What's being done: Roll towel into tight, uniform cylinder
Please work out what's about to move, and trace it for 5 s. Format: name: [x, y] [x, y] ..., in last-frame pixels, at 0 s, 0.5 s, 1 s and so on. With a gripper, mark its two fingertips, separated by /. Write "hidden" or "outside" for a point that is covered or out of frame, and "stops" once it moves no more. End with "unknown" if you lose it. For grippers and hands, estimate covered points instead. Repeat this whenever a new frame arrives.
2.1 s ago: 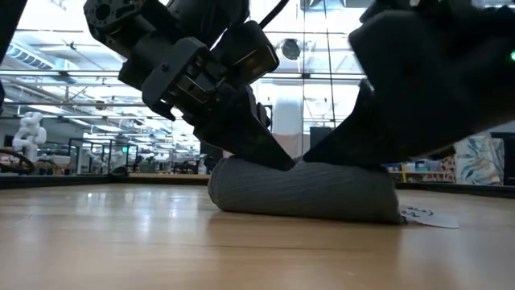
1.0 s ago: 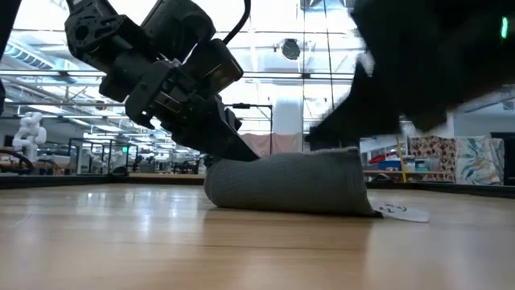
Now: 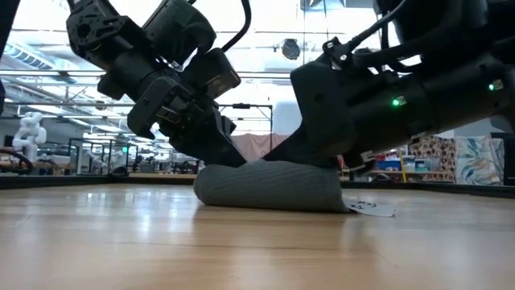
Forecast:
robot's left gripper: [247, 180]/[247, 180] [241, 157]/[240, 157] [245, 107]/[245, 107] [225, 41]/[224, 40] [196, 68]/[196, 68] [178, 88]/[178, 88] [161, 102]/[161, 102] [150, 89]/[150, 89] [133, 84]/[133, 84] [128, 65]/[128, 65] [131, 71]/[131, 71]
robot's right gripper: [264, 171]/[264, 171] [263, 166]/[263, 166] [271, 94]/[271, 94] [360, 39]/[360, 39] [407, 64]/[407, 64] [402, 81]/[402, 81] [394, 86]/[394, 86] [395, 93]/[395, 93] [404, 80]/[404, 80] [410, 69]/[410, 69] [410, 69]/[410, 69]

